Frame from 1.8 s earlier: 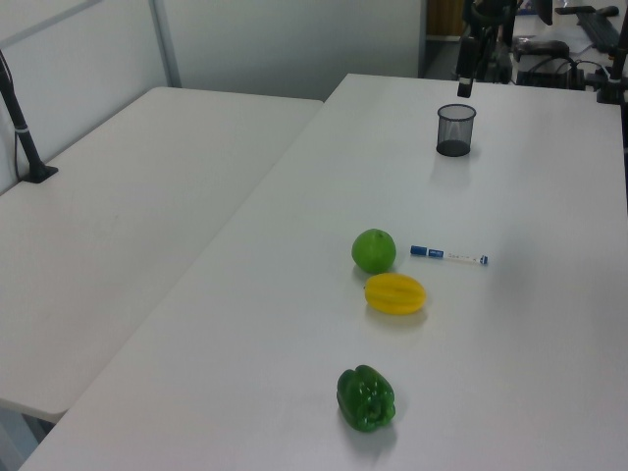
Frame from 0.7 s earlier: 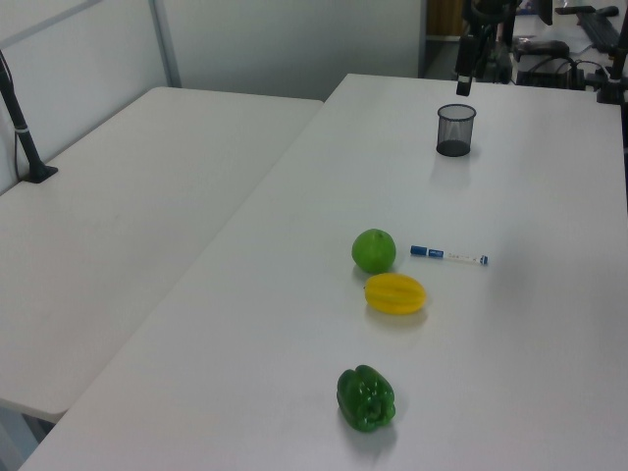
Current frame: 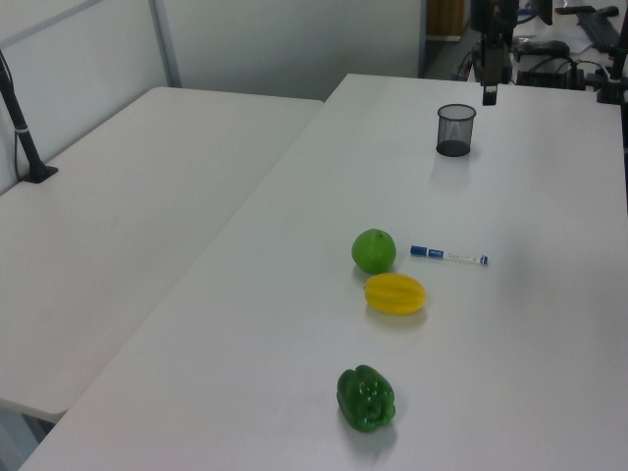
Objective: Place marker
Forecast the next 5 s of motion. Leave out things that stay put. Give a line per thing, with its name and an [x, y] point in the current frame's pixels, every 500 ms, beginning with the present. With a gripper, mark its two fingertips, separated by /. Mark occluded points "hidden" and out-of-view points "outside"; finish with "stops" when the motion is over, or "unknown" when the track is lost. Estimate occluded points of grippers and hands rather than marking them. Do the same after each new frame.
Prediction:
blue and white marker: [448, 255] [448, 255] [448, 255] [448, 255] [448, 256] [448, 256] [451, 227] [459, 157] [470, 95] [478, 46] [464, 44]
gripper: [487, 88]/[489, 105] [483, 115]/[484, 133] [463, 175]/[458, 197] [450, 217]/[443, 240] [445, 245]/[440, 264] [441, 255]/[440, 260] [443, 235]/[441, 240] [450, 151]/[448, 155] [464, 84]/[461, 86] [468, 40]/[465, 42] [456, 42]/[453, 44]

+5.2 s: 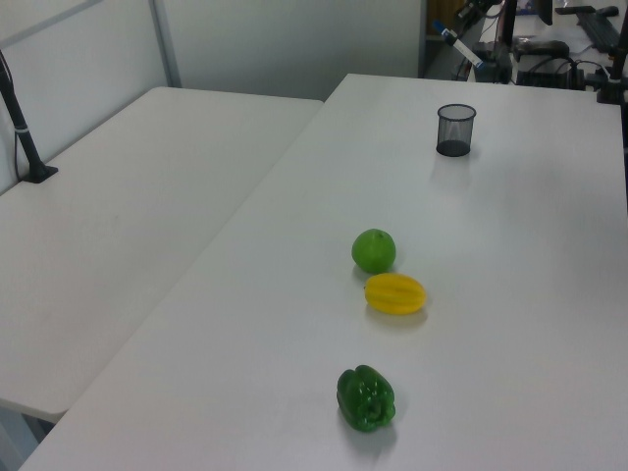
blue and white marker: [459, 45] [456, 63] [452, 80] [449, 94] [449, 103] [451, 108] [453, 120] stops
gripper: [453, 43]/[449, 46] [452, 60]/[448, 62] [449, 75]/[444, 77] [445, 91]/[441, 93] [448, 100]/[444, 102] [451, 101]/[445, 105] [463, 94]/[439, 107] [461, 74]/[438, 83] [485, 42]/[458, 41] [483, 42]/[456, 43] [482, 64]/[462, 77]

